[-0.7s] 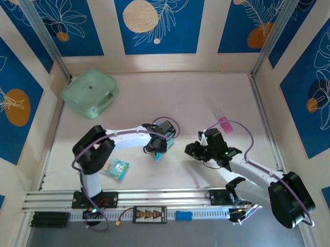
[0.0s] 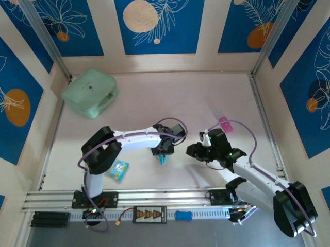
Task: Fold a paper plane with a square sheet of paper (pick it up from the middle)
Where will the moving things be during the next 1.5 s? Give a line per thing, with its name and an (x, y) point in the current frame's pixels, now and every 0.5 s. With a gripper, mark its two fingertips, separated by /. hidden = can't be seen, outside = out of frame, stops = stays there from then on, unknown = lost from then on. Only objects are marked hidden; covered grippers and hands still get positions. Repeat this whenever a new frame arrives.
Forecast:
robot's left gripper: (158, 152)/(166, 151) (154, 145)/(165, 144) (99, 121)/(118, 117) (95, 121)/(113, 121)
robot's right gripper: (186, 151)/(189, 152) (189, 147)/(193, 149) (214, 124)/(226, 127) (212, 118)/(224, 118)

